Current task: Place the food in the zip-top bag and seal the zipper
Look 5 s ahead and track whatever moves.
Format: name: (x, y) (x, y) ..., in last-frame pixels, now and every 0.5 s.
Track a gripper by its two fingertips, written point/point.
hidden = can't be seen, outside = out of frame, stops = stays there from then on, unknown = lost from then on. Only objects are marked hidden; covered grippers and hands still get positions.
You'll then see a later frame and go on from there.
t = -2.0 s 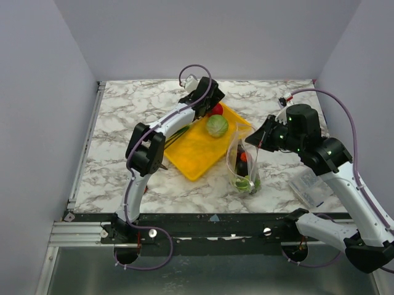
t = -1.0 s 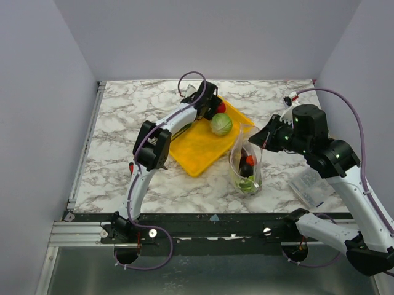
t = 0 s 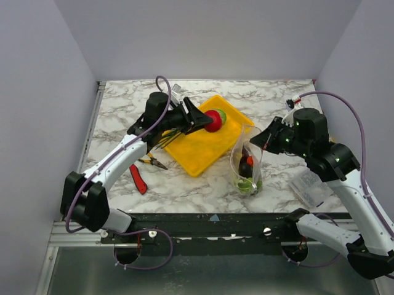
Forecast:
red tomato: (212, 121) (217, 138) (235, 149) (239, 165) (239, 166) (241, 168) (236, 171) (228, 173) (219, 170) (204, 170) (190, 172)
clear zip-top bag with vegetables: (246, 161) (246, 161) (246, 161) (245, 162) (245, 162) (246, 162) (235, 166) (232, 162) (226, 166) (211, 167) (198, 165)
robot's left gripper: (205, 125)/(211, 119) (210, 148)/(214, 152) (228, 154)/(234, 158) (226, 146)/(238, 151) (220, 150)/(229, 155) (226, 162)/(226, 162) (234, 161)/(234, 161) (230, 157)/(230, 157) (219, 159)/(219, 159) (206, 152)/(206, 152) (198, 151)/(198, 151)
robot's right gripper: (252, 139)/(252, 139) (250, 138)/(250, 138) (250, 137)/(250, 137) (250, 137)/(250, 137) (250, 137)/(250, 137) (250, 138)/(250, 138) (251, 125)/(251, 125) (246, 127)/(246, 127) (237, 137)/(237, 137) (206, 144)/(206, 144) (190, 149)/(190, 149)

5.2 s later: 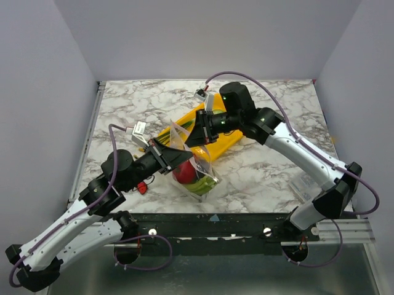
red tomato: (184, 172) (177, 175) (175, 174) (175, 174) (176, 173) (177, 173) (179, 179) stops
clear zip-top bag with vegetables: (192, 165) (185, 170) (182, 170) (182, 170) (182, 170) (184, 171) (187, 180) (186, 182) (188, 183) stops
robot's left gripper: (191, 152)/(192, 152) (184, 155)/(184, 155) (180, 153)/(180, 153) (179, 154)/(179, 154) (177, 153)/(177, 153) (164, 142)/(180, 153) (174, 148)/(186, 162) (176, 150)/(185, 180) (184, 157)/(187, 170) (185, 163)/(185, 164) (185, 165)/(185, 165)
robot's right gripper: (184, 147)/(184, 147) (176, 151)/(176, 151) (179, 164)/(187, 157) (172, 182)/(188, 166) (182, 167)/(190, 161) (193, 152)/(193, 152) (183, 163)/(183, 163) (184, 166)/(184, 166) (184, 165)/(184, 165) (192, 166)/(200, 156) (194, 191)/(203, 174)

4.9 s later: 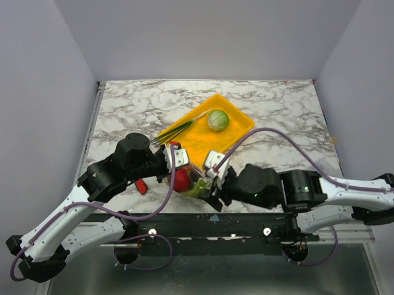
red tomato: (180, 181) (183, 184) (188, 190) (191, 192) (188, 189) (179, 184) (176, 183) (176, 184) (176, 185) (175, 187) (174, 188)
clear zip-top bag with vegetables: (190, 182) (192, 183) (198, 192) (200, 199) (196, 195) (188, 185) (184, 181) (184, 182) (183, 183) (183, 186) (184, 187)
robot's left gripper: (185, 165)/(185, 165) (184, 167)/(184, 169) (194, 159)/(196, 182) (208, 176)/(206, 189) (194, 165)/(195, 166) (187, 158)/(187, 158) (190, 162)/(190, 163) (191, 165)/(191, 165) (191, 166)/(191, 166) (189, 171)/(189, 171) (187, 173)/(187, 173)
robot's right gripper: (197, 193)/(205, 174) (208, 165)/(208, 165) (207, 177)/(207, 177) (205, 181)/(206, 181) (199, 173)/(215, 158) (201, 162)/(213, 146) (195, 168)/(201, 150) (196, 160)/(198, 153) (194, 160)/(194, 160) (188, 164)/(188, 164) (183, 168)/(183, 163)

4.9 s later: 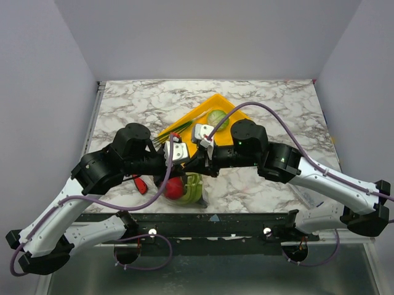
robot's left gripper: (187, 173)/(187, 174) (190, 169)/(190, 170) (192, 169)/(192, 169) (192, 168)/(193, 171) (194, 168)/(195, 173) (193, 156)/(196, 169) (194, 157)/(196, 165) (196, 159)/(198, 165) (198, 160)/(198, 165) (199, 163)/(199, 165) (196, 161)/(196, 162)
robot's right gripper: (183, 168)/(183, 167) (191, 174)/(195, 160) (195, 172)/(196, 168) (196, 169)/(196, 169) (196, 168)/(196, 168) (197, 168)/(197, 168) (197, 169)/(197, 169) (197, 169)/(197, 169) (198, 168)/(198, 168) (198, 169)/(198, 169) (202, 164)/(202, 164)

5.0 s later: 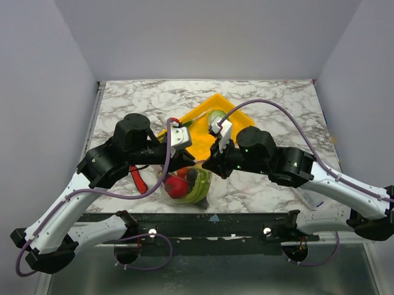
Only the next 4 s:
red tomato: (176, 187) (201, 183) (208, 180) (212, 177) (250, 156) (269, 148) (276, 148) stops
clear zip-top bag with vegetables: (187, 185) (203, 175) (210, 171) (213, 170) (252, 154) (268, 151) (276, 151) (278, 151) (279, 151)
robot's left gripper: (195, 160)/(195, 162) (183, 159)/(183, 161) (174, 163)/(175, 164) (167, 151)/(176, 166) (149, 146)/(162, 162) (145, 147)/(160, 165) (136, 151)/(152, 171) (85, 146)/(110, 171) (34, 156)/(63, 174)
robot's right gripper: (203, 163)/(203, 163) (231, 146)/(231, 146) (246, 146)/(246, 146) (248, 146)/(248, 146) (286, 133)/(286, 133) (307, 135)/(307, 135) (307, 141)/(316, 146) (293, 104)/(314, 112) (320, 128)/(344, 132)

